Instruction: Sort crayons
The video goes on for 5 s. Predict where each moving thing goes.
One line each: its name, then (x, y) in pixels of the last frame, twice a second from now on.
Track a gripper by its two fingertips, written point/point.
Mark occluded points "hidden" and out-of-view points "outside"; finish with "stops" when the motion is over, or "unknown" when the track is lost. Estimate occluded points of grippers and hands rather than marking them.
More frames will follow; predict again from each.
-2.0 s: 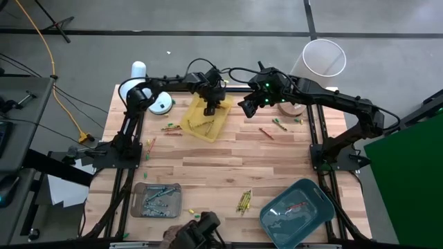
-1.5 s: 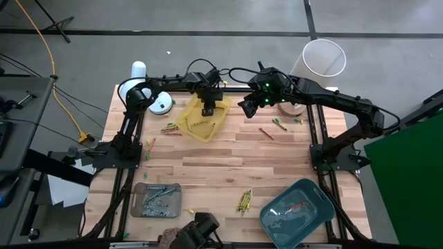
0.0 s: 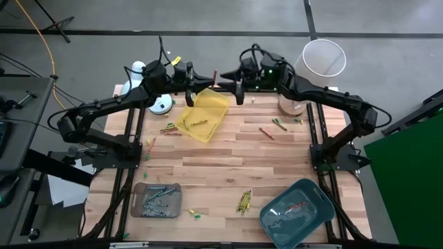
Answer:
red crayon: (215, 77) (217, 77) (228, 90) (246, 113) (262, 136) (278, 194) (289, 221) (284, 218) (278, 217) stops
robot's left gripper: (214, 80)/(214, 80) (218, 82)/(218, 82) (218, 80)/(218, 80) (211, 75)/(212, 78) (203, 65)/(205, 69) (204, 66)/(205, 71) (204, 66)/(205, 71) (204, 66)/(205, 71) (199, 61)/(201, 65) (191, 57)/(191, 62) (169, 45)/(168, 51)
robot's right gripper: (218, 84)/(221, 77) (214, 79)/(216, 73) (215, 76)/(215, 74) (232, 72)/(232, 71) (274, 163)/(274, 162) (284, 221)/(284, 221) (289, 213)/(289, 213) (287, 214)/(293, 212) (275, 171)/(277, 171) (234, 116)/(234, 116) (222, 98)/(222, 98)

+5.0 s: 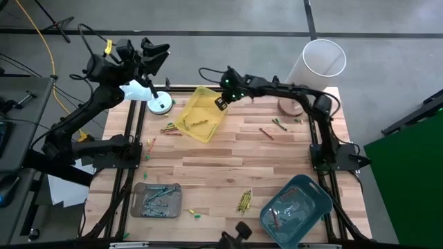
yellow plastic tray: (202, 115) (209, 115) (215, 115) (218, 116) stops
robot's left gripper: (169, 45)/(168, 51) (172, 47)/(171, 53) (173, 50)/(172, 56) (174, 55)/(172, 60) (185, 104)/(185, 109) (176, 132)/(177, 137) (177, 134)/(177, 140) (181, 131)/(181, 136) (180, 126)/(181, 131) (177, 133)/(179, 137) (175, 129)/(178, 132)
robot's right gripper: (222, 98)/(222, 98) (230, 104)/(230, 104) (246, 114)/(246, 114) (251, 118)/(251, 118) stops

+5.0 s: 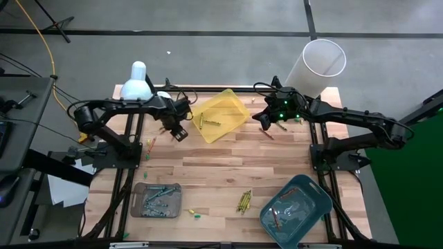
red crayon: (174, 132) hidden hidden (200, 98) (220, 98) (223, 98) (232, 98) (251, 131) (290, 209) hidden hidden
robot's left gripper: (175, 130)/(177, 133) (172, 136)/(174, 138) (180, 133)/(180, 133) (196, 106)/(196, 106) (222, 101)/(222, 101) (225, 100)/(225, 100) (224, 101)/(224, 102) (207, 87)/(207, 90) (204, 80)/(205, 84) stops
robot's right gripper: (253, 117)/(253, 117) (253, 117)/(253, 117) (253, 117)/(253, 117) (246, 109)/(246, 109) (230, 97)/(231, 94) (221, 95)/(223, 92) (223, 93)/(223, 93) (248, 124)/(248, 124) (281, 205)/(281, 205) (298, 211)/(298, 211) (292, 211)/(292, 211)

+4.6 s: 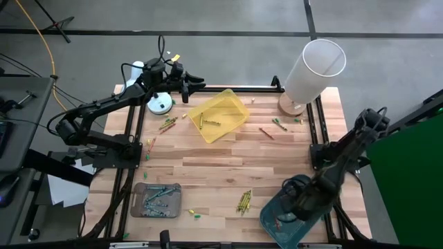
red crayon: (267, 133) (267, 133) (267, 133) (267, 133) (267, 133) (267, 133) (267, 133) hidden hidden (230, 105) (228, 105)
robot's left gripper: (204, 80)/(205, 85) (204, 80)/(205, 85) (204, 80)/(205, 84) (204, 78)/(205, 83) (201, 78)/(200, 81) (193, 74)/(191, 78) (193, 69)/(191, 73) (192, 68)/(191, 72) (195, 73)/(194, 77) (205, 79)/(206, 83) (211, 91)/(210, 94)
robot's right gripper: (297, 207)/(297, 207) (292, 210)/(293, 210) (292, 224)/(299, 220) (276, 172)/(283, 169) (264, 135)/(270, 129) (265, 137)/(271, 131) (264, 135)/(270, 129) (271, 143)/(271, 142) (252, 129)/(252, 129) (229, 103)/(229, 103) (228, 104)/(228, 104)

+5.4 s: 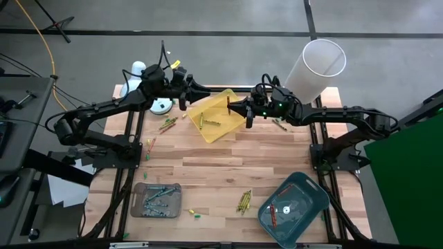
red crayon: (228, 105) (230, 128) (262, 201) hidden hidden hidden hidden hidden (304, 203) stops
robot's left gripper: (211, 91)/(210, 94) (208, 86)/(208, 89) (202, 75)/(202, 79) (202, 75)/(202, 78) (202, 75)/(202, 78) (202, 75)/(202, 78) (201, 72)/(201, 75) (196, 68)/(196, 71) stops
robot's right gripper: (228, 105)/(228, 105) (230, 128)/(230, 128) (265, 203)/(265, 203) (298, 221)/(298, 221) (298, 203)/(298, 203) (295, 203)/(298, 202) (293, 207)/(299, 205) (271, 133)/(275, 131) (259, 126)/(265, 121) (273, 131)/(279, 128) (281, 127)/(288, 126)

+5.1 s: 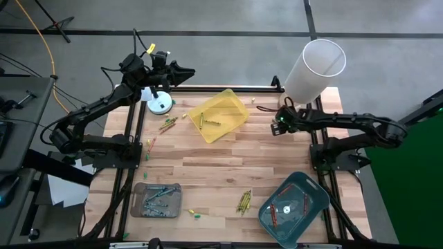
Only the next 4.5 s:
yellow-green crayon: (280, 125) (280, 125) hidden (248, 120) (234, 108) (215, 104) (218, 112) (223, 114) stops
robot's left gripper: (195, 71)/(194, 73) (195, 71)/(194, 73) (195, 71)/(194, 73) (195, 72)/(194, 75) (191, 66)/(190, 69) (184, 62)/(183, 65) (189, 68)/(188, 71) stops
robot's right gripper: (280, 127)/(287, 125) (278, 129)/(284, 127) (280, 137)/(280, 136) (260, 139)/(260, 139) (237, 109)/(237, 109) (220, 110)/(220, 110) (221, 116)/(221, 116) (226, 117)/(226, 117) (226, 111)/(230, 107) (239, 109)/(239, 109)

